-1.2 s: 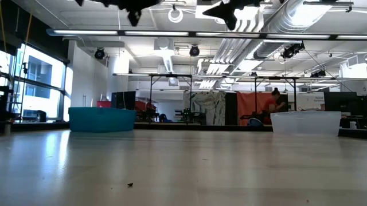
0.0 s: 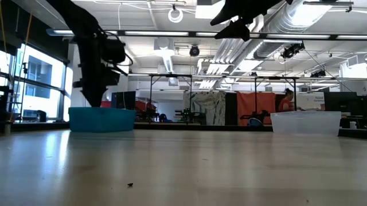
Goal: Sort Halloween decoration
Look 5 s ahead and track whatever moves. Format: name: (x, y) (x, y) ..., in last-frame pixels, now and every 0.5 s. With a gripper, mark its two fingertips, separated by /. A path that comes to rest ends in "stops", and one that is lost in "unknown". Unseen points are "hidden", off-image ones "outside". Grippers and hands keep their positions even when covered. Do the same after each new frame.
robot's left gripper: (98, 110)/(98, 110) (96, 117)/(97, 118) (121, 76)/(126, 73) outside (112, 13)/(112, 13) (102, 21)/(102, 21) (103, 47)/(102, 47) (102, 50)/(102, 50) (102, 51)/(102, 51) (95, 31)/(95, 31) (95, 49)/(95, 49)
robot's right gripper: (211, 25)/(215, 38) (211, 25)/(215, 38) (213, 22)/(217, 35) (246, 13)/(246, 13) outside (272, 0)/(272, 0) (302, 2)/(302, 2) (306, 20)/(306, 20) (301, 42)/(301, 42) (302, 39)/(302, 39) (302, 39)/(302, 39)

